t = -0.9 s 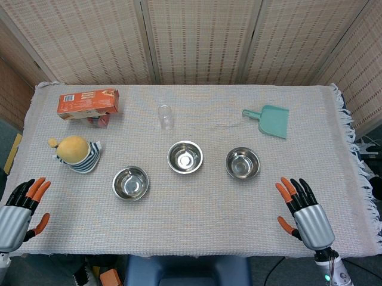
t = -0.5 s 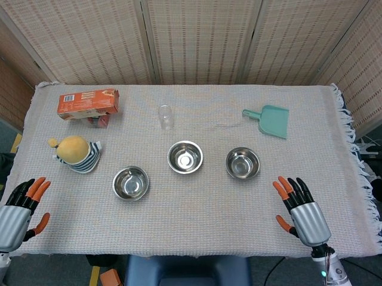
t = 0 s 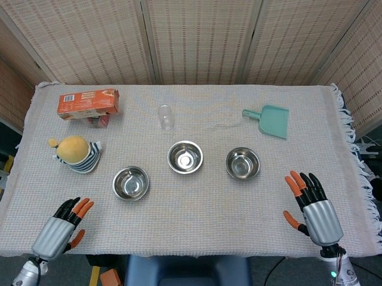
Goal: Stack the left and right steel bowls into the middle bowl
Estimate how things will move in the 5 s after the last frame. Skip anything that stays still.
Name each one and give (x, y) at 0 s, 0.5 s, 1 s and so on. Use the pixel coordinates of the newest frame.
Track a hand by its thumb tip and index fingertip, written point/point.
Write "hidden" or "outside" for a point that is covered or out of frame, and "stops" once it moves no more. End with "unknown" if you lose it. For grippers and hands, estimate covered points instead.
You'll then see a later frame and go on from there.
steel bowl: (131, 183) (131, 183) (129, 182) (131, 181) (142, 176) (166, 163) (179, 155) (185, 157) stops
left robot hand: (83, 230)/(93, 202) (118, 219)/(131, 198) (124, 210)/(135, 193) (127, 202)/(133, 191) (134, 194)/(138, 182) (156, 179)/(162, 169) (169, 169)/(177, 158) (164, 173)/(176, 155) (102, 194)/(107, 168) (75, 202)/(78, 173) (74, 201)/(77, 172)
right robot hand: (284, 212)/(286, 177) (285, 211)/(286, 176) (285, 210)/(286, 175) (286, 208)/(289, 173) (287, 207)/(289, 172) (292, 204)/(296, 168) (299, 200)/(305, 164) (292, 200)/(297, 165) (259, 193)/(256, 169) (242, 186)/(237, 168) (241, 181)/(237, 165)

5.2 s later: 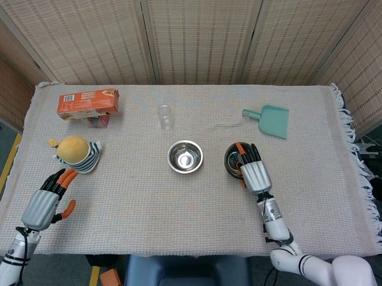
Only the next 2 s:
steel bowl: (241, 160) (216, 155) (191, 151) (184, 154) (184, 154)
left robot hand: (74, 200)/(77, 172) (72, 200)/(74, 171) (67, 199)/(68, 170) (64, 200)/(66, 171) (60, 206)/(63, 176)
right robot hand: (242, 181)/(238, 164) (219, 176)/(214, 159) (197, 172)/(189, 153) (211, 178)/(201, 150) (281, 198)/(284, 165)

